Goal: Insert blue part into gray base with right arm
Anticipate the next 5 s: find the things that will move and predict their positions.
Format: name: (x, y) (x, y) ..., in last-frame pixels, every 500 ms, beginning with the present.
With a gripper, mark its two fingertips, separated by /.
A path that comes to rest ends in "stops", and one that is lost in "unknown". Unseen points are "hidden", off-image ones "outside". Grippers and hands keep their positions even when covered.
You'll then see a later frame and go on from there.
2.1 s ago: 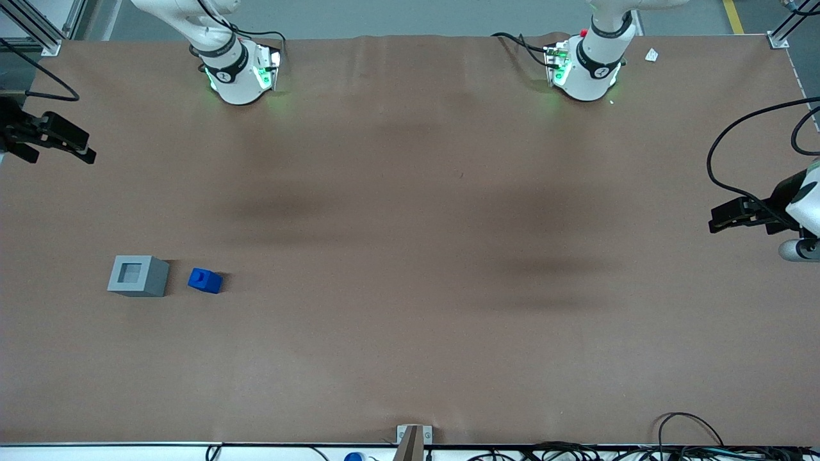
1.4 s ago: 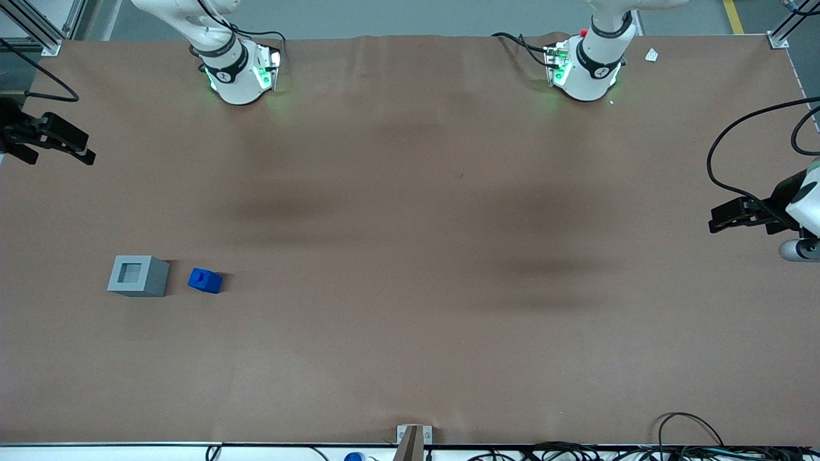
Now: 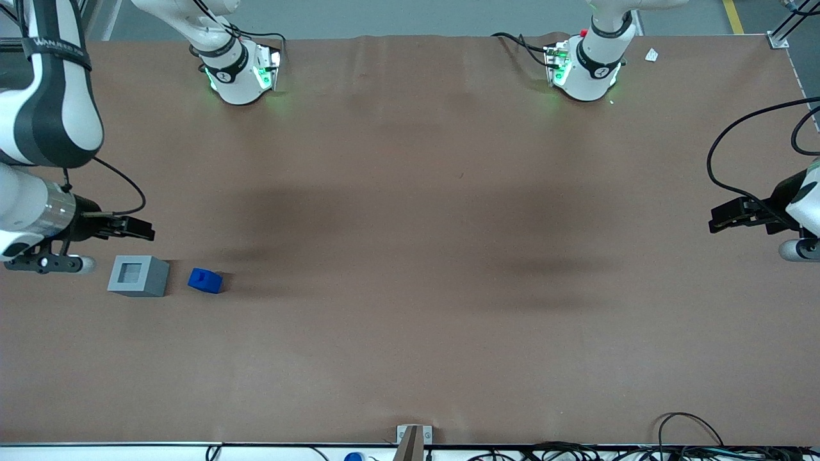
gripper: (111, 235)/(152, 236) (129, 250)/(168, 251) (144, 259)/(182, 260) (152, 264)/(189, 265) (163, 269)/(196, 271) (172, 275)/(203, 278) (179, 275)/(208, 277) (185, 274)/(212, 277) (190, 273)/(215, 276) stops

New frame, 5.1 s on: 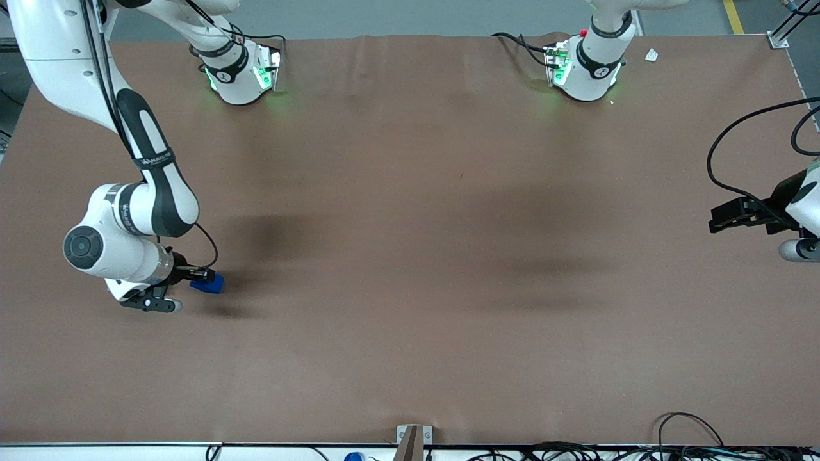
blue part: (208, 282) (207, 282) (206, 283) (204, 282) (198, 279) (191, 274) (166, 271) (141, 269) (118, 266) stops
gripper: (195, 274)/(212, 276) (196, 274)/(213, 276) (195, 276)/(213, 278) (191, 274)/(209, 277) (188, 271)/(206, 273) (177, 266)/(196, 269) (144, 261)/(164, 263) (110, 258)/(129, 259) (103, 260)/(123, 259) stops

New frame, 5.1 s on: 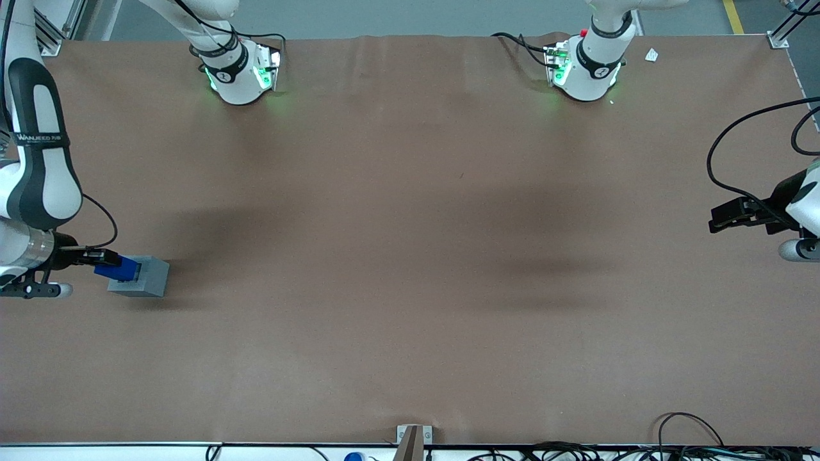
gripper: (101, 261)/(120, 261) (104, 262)/(122, 262) (105, 263)/(124, 263) (107, 265)/(126, 265) (104, 265)/(131, 265) (98, 265)/(133, 265) (93, 269)/(129, 268) (69, 254)/(111, 253) (67, 218)/(114, 220) (40, 184)/(91, 185) (37, 159)/(89, 159)

